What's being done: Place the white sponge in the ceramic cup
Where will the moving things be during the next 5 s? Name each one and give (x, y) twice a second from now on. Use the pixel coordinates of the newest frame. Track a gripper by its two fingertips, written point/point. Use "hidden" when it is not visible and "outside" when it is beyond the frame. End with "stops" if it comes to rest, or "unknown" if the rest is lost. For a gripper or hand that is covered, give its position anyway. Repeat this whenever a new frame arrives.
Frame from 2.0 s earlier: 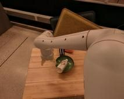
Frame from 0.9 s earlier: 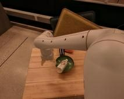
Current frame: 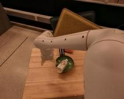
robot's right gripper: (43, 65)/(55, 64) (44, 62)/(56, 60) (49, 47)/(60, 45) (50, 46)/(61, 44) (51, 47)/(61, 45) (47, 49)/(55, 46) (46, 51)/(53, 48) (46, 51)/(53, 49) (47, 51)/(52, 50) (51, 50)/(51, 50) (51, 48)/(52, 48)

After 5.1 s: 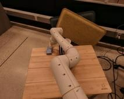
pale blue-white sponge: (49, 50) (50, 45) (52, 39) (61, 31) (68, 27) hidden hidden hidden (66, 39) (66, 39) (66, 40)
robot's right gripper: (52, 48)/(52, 47) (50, 43)/(51, 42) (52, 36)/(53, 36) (63, 26)/(63, 26) (74, 20)/(75, 19) (75, 20)/(76, 19) (72, 27)/(73, 27) (72, 30)/(72, 30) (70, 32)/(70, 32) (67, 34)/(68, 34) (64, 36)/(70, 33)

